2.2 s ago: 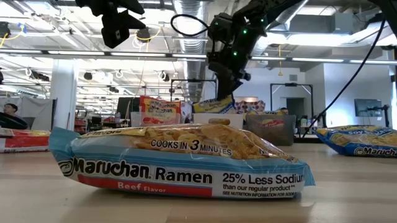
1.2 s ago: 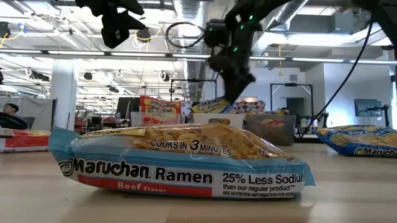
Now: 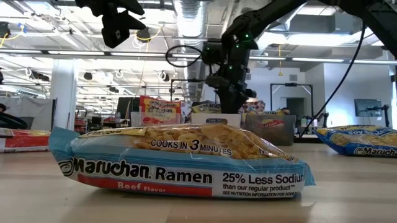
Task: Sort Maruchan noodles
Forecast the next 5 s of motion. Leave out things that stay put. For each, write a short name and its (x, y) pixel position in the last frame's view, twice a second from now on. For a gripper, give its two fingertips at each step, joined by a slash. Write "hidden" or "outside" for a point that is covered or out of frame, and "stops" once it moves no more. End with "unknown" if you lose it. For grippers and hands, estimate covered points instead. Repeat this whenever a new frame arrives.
robot's left gripper: (145, 26)/(143, 14) (145, 26)/(143, 14) (145, 27)/(144, 16) (145, 27)/(144, 16) (138, 18)/(136, 4) (137, 18)/(136, 4) outside outside (117, 1)/outside (119, 3)/outside (119, 4)/outside
robot's right gripper: (224, 118)/(230, 119) (225, 119)/(232, 121) (227, 104)/(234, 106) (241, 84)/(244, 89) (275, 75)/(276, 80) (298, 74)/(300, 80) (285, 89)/(288, 95) (238, 96)/(243, 106) (210, 92)/(212, 96) (209, 94)/(213, 97) (208, 119)/(212, 119)

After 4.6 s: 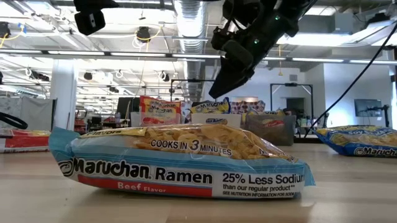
red beef ramen packet: hidden hidden hidden hidden hidden hidden (202, 134) (181, 98) (165, 64) (161, 53) (161, 52)
robot's left gripper: (119, 4)/outside (119, 4)/outside (120, 7)/outside (120, 7)/outside (119, 6)/outside (125, 20)/(126, 2) (122, 17)/outside (113, 23)/(117, 4) (120, 37)/(126, 19) (130, 53)/(137, 36) (145, 53)/(150, 35)
robot's right gripper: (210, 94)/(213, 97) (209, 123)/(213, 123) (213, 146)/(218, 144) (213, 147)/(213, 146) (209, 135)/(209, 135) (210, 132)/(210, 132) (208, 127)/(208, 127) (189, 90)/(189, 90) (169, 47)/(169, 47) (169, 44)/(169, 44) (170, 43)/(170, 43)

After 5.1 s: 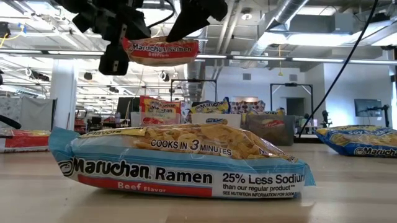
red beef ramen packet: (161, 51) (154, 44) (154, 42) (157, 46) (159, 60) (159, 78) (159, 94) (159, 98) (161, 104) (159, 114) (158, 120)
robot's left gripper: (145, 55)/(150, 37) (142, 51)/(146, 31) (143, 46)/(145, 35) (145, 42)/(145, 42) (147, 49)/(147, 49) (149, 63)/(149, 63) (152, 78)/(152, 78) (149, 82)/(149, 82) (153, 87)/(153, 87) (149, 97)/(149, 97) (150, 106)/(150, 106)
robot's right gripper: (169, 42)/(169, 42) (163, 35)/(163, 35) (162, 35)/(162, 35) (162, 36)/(163, 35) (167, 29)/(168, 28) (195, 29)/(195, 28) (211, 43)/(211, 42) (211, 46)/(212, 44) stops

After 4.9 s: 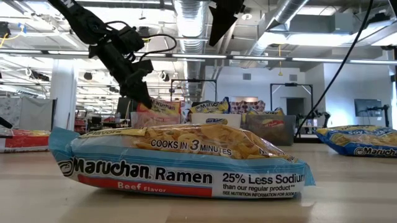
robot's left gripper: (150, 106)/(150, 106) (149, 106)/(150, 105) (149, 93)/(151, 91) (148, 67)/(151, 62) (144, 62)/(144, 53) (137, 48)/(135, 36) (122, 34)/(117, 18) (104, 15)/outside outside outside outside
robot's right gripper: (211, 46)/(212, 45) (212, 46)/(213, 45) (213, 47)/(214, 46) (247, 57)/(247, 55) (284, 54)/(286, 54) (290, 26)/(291, 32) (258, 16)/(258, 31) outside outside/(193, 7) (194, 13)/(191, 51) (199, 92)/(195, 107)

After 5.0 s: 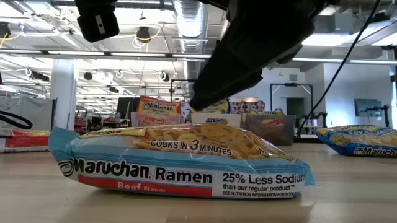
light blue less-sodium ramen packet: (181, 161) (182, 158) (182, 149) (213, 129) (231, 108) (249, 88) (266, 68) (267, 86) (268, 104) (268, 115) (270, 113)
robot's left gripper: outside outside outside (121, 3)/outside (123, 1)/outside outside (140, 8)/outside (154, 28)/(153, 15) stops
robot's right gripper: (199, 92)/(195, 107) (208, 141)/(205, 141) (210, 153)/(210, 153) (211, 107)/(211, 107) (226, 65)/(226, 65) (244, 47)/(244, 47) (262, 58)/(262, 58) (270, 83)/(270, 83) (264, 101)/(264, 101) (264, 105)/(263, 104) (266, 102)/(265, 98)

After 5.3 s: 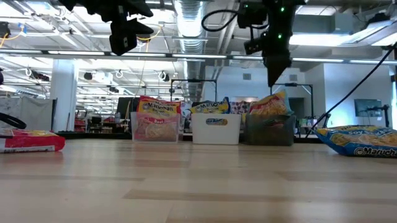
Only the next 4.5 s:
light blue less-sodium ramen packet: (270, 112) (270, 112) (270, 112) (270, 113) (270, 117) (271, 120) (269, 123) stops
robot's left gripper: (152, 29)/(152, 16) (151, 32)/(150, 18) (151, 32)/(150, 18) (151, 32)/(150, 18) (150, 33)/(150, 19) (151, 34)/(150, 21) (151, 34)/(151, 22) (140, 18)/(139, 4) (126, 20)/(126, 7) (126, 20)/(125, 7)
robot's right gripper: (270, 87)/(270, 84) (277, 93)/(279, 94) (279, 93)/(281, 95) (278, 103)/(280, 104) (283, 116)/(285, 115) (287, 113)/(289, 113) (264, 103)/(267, 103) (261, 87)/(263, 89) (277, 61)/(277, 66) (338, 58)/(336, 63)

